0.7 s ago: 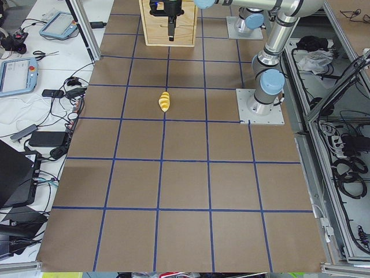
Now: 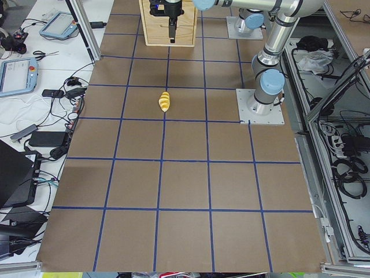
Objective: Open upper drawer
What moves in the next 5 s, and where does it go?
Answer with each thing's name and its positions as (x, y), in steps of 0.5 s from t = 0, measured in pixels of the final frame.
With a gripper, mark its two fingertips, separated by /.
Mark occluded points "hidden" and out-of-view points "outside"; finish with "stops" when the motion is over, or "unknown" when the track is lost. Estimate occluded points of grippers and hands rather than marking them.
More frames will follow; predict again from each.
black robot gripper: (172, 43)/(172, 39) (169, 43)/(169, 39) (166, 42)/(166, 39) (163, 42)/(163, 39) (164, 35)/(164, 32) (165, 28)/(165, 25) (166, 25)/(166, 22) (167, 27)/(167, 24) (167, 29)/(167, 26) (166, 32)/(166, 29) (164, 36)/(164, 33)

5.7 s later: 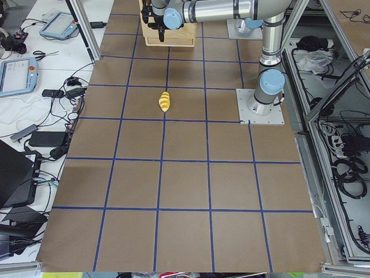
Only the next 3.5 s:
wooden drawer with black handle: (168, 13) (168, 18) (167, 21) (167, 24) stops
black robot gripper: (162, 42)/(162, 38) (163, 46)/(163, 42) (164, 49)/(163, 46) (164, 52)/(163, 49) (166, 51)/(165, 47) (170, 43)/(170, 40) (173, 38)/(173, 34) (171, 36)/(171, 32)

